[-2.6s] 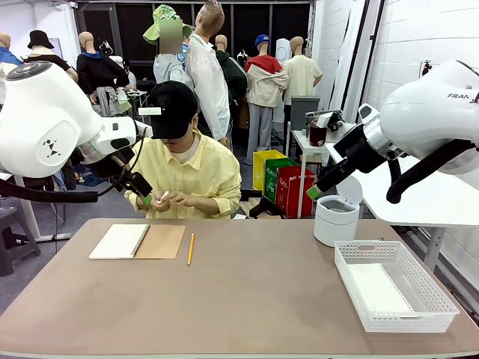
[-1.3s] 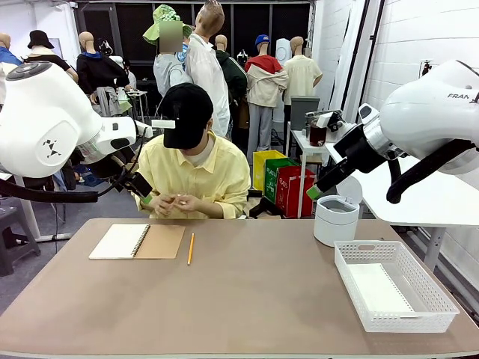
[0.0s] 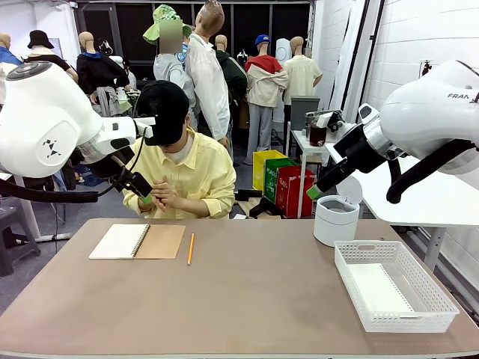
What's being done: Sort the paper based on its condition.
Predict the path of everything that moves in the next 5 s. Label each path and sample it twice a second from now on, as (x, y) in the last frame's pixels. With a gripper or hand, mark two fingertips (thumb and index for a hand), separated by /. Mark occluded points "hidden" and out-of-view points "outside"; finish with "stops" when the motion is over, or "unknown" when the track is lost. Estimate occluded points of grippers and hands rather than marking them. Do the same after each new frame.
crumpled white paper: (156, 199) (152, 200) (177, 228) (202, 256) (205, 271) (203, 282) (201, 293) stops
hand on the left: (155, 194)/(158, 201) (153, 200)/(159, 207) (145, 201)/(151, 208) (137, 202)/(142, 209) (136, 203)/(140, 210) (137, 204)/(141, 210) (138, 204)/(141, 211) (140, 205)/(143, 212) (144, 206)/(146, 212) stops
hand on the right: (164, 179)/(153, 187) (156, 187)/(150, 191) (177, 219)/(172, 223) (198, 251)/(194, 256) (204, 246)/(204, 252) (205, 232)/(211, 240) (207, 218)/(218, 227) (206, 215)/(211, 224) (204, 221)/(208, 229) stops
robot's right gripper: (325, 185)/(310, 195) (325, 185)/(310, 195) (325, 185)/(310, 195) (325, 185)/(310, 195) (325, 185)/(310, 195) (325, 185)/(310, 195) (325, 185)/(310, 195) (314, 186)/(299, 197) (274, 200)/(261, 217) (259, 212)/(248, 230) (260, 209)/(249, 228)

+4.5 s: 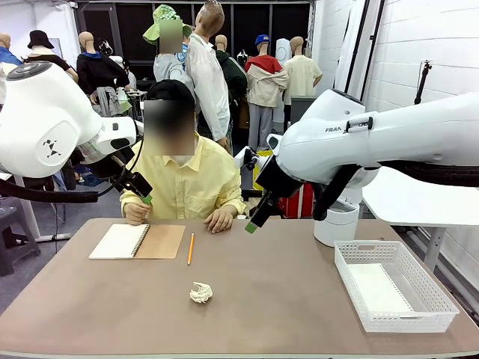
hand on the left: (146, 206)/(146, 212) (146, 206)/(146, 212) (147, 206)/(146, 212) (147, 206)/(147, 212) (147, 206)/(147, 212) (150, 205)/(148, 212) (155, 203)/(149, 212) (154, 208)/(148, 215) (150, 216)/(146, 220) outside outside
robot's right gripper: (259, 212)/(248, 230) (260, 209)/(249, 228) (232, 228)/(225, 249) (213, 249)/(209, 271) (214, 249)/(210, 271) (213, 257)/(210, 279) (208, 270)/(203, 292) (205, 275)/(199, 296) (204, 278)/(200, 299) (203, 282)/(198, 302) (206, 283)/(201, 304)

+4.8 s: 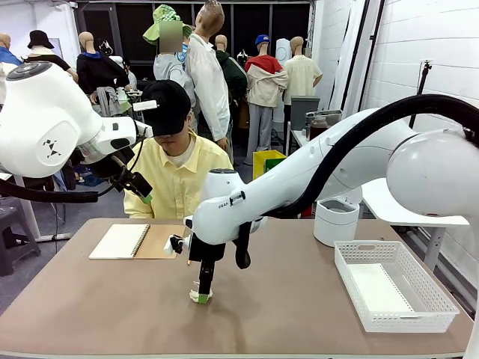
crumpled white paper: (201, 293) (201, 293) (200, 293) (200, 292) (214, 281) (251, 258) (288, 235) (306, 218) (320, 205) (332, 198) (335, 197)
robot's right gripper: (204, 282)/(200, 303) (205, 284)/(201, 304) (204, 290)/(200, 305) (202, 295)/(201, 300) (212, 278)/(211, 280) (284, 237)/(283, 239) (299, 232)/(297, 234) (301, 230)/(300, 232) (328, 200)/(326, 202) (339, 195)/(337, 197) (339, 196)/(338, 198)

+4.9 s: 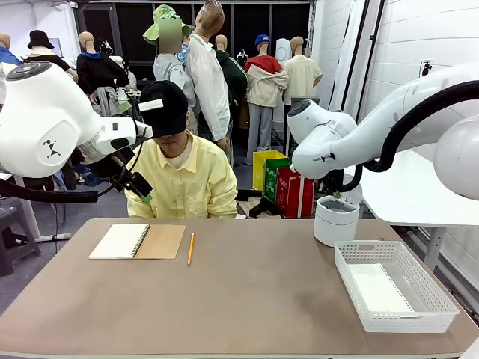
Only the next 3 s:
robot's right gripper: (341, 195)/(339, 197) (339, 198)/(338, 200) (342, 200)/(340, 202) (344, 199)/(341, 204) (347, 190)/(336, 204) (344, 183)/(329, 201) (344, 184)/(329, 201)

